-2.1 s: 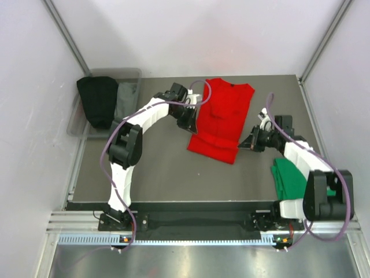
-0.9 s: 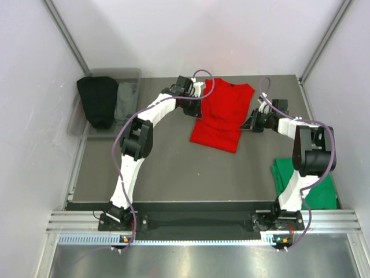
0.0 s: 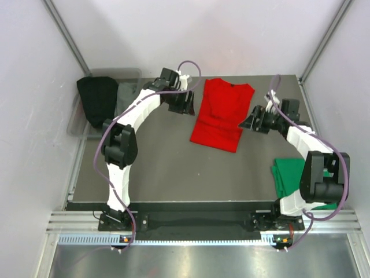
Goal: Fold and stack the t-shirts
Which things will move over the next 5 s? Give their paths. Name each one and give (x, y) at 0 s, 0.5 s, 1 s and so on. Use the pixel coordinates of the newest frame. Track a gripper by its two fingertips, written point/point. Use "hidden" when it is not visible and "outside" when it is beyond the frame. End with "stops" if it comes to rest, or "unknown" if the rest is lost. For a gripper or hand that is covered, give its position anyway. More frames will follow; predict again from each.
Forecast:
robot's left gripper: (184, 114)/(194, 116) (182, 146)/(191, 144) (189, 144)/(195, 141) (192, 143)/(196, 141) (193, 143)/(196, 141) (194, 142)/(194, 142) (195, 138)/(195, 138) (199, 127)/(199, 127) (204, 121)/(204, 121) (208, 106)/(208, 106) (208, 93)/(209, 94)
robot's right gripper: (239, 125)/(248, 128) (233, 150)/(241, 155) (227, 149)/(233, 155) (228, 149)/(233, 154) (229, 150)/(233, 154) (233, 152)/(233, 152) (240, 143)/(240, 143) (245, 142)/(245, 142) (248, 141)/(248, 141) (252, 118)/(252, 118) (253, 99)/(253, 100)

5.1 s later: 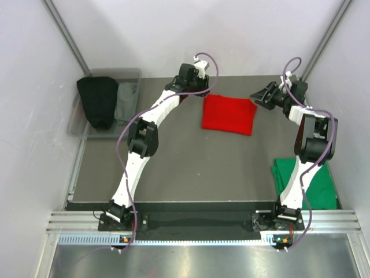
red t-shirt: (229, 115) (229, 115) (229, 115) (229, 115) (229, 115) (228, 115) (227, 116) (237, 134) (256, 161) (275, 178) (290, 180)
robot's left gripper: (203, 89)/(208, 91) (198, 98)/(204, 100) (210, 114)/(213, 113) (212, 118)/(214, 117) (212, 118)/(214, 118) (213, 118)/(214, 118) (213, 119)/(214, 118) (194, 99)/(196, 99) (183, 98)/(187, 99) (180, 92)/(184, 93) (180, 95)/(184, 96)
robot's right gripper: (250, 96)/(255, 101) (250, 104)/(260, 109) (247, 112)/(256, 119) (243, 108)/(251, 116) (242, 107)/(249, 115) (242, 111)/(247, 117) (240, 118)/(240, 118) (248, 133)/(248, 133) (270, 154)/(270, 153) (290, 174)/(290, 174) (304, 175)/(305, 175)

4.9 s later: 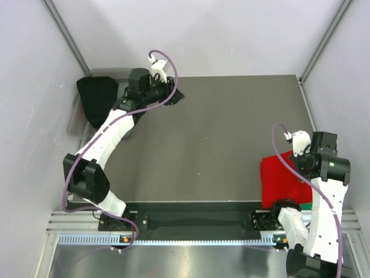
red t-shirt: (289, 180) (297, 180) (303, 184) (300, 186) stops
robot's left gripper: (180, 94)/(184, 96) (181, 93)/(185, 94) (181, 95)/(185, 96) (181, 97)/(185, 98) (174, 96)/(179, 98) (164, 119)/(170, 122) (160, 121)/(166, 125) (162, 121)/(168, 125) stops
robot's right gripper: (303, 176)/(303, 176) (317, 178)/(318, 178) (326, 185)/(326, 185) (320, 177)/(346, 178) (285, 146)/(307, 139) (243, 121)/(261, 114) (274, 133)/(293, 135) (301, 154)/(324, 159) (310, 165)/(331, 171) (305, 167)/(325, 173) (307, 167)/(323, 170)

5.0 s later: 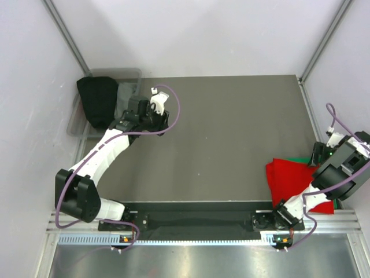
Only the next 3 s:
robot's right gripper: (308, 166)/(322, 170) (311, 166)/(312, 166) (309, 163)/(310, 164) (303, 154)/(319, 161) (276, 146)/(293, 140) (265, 177)/(275, 168) (264, 162)/(276, 151)

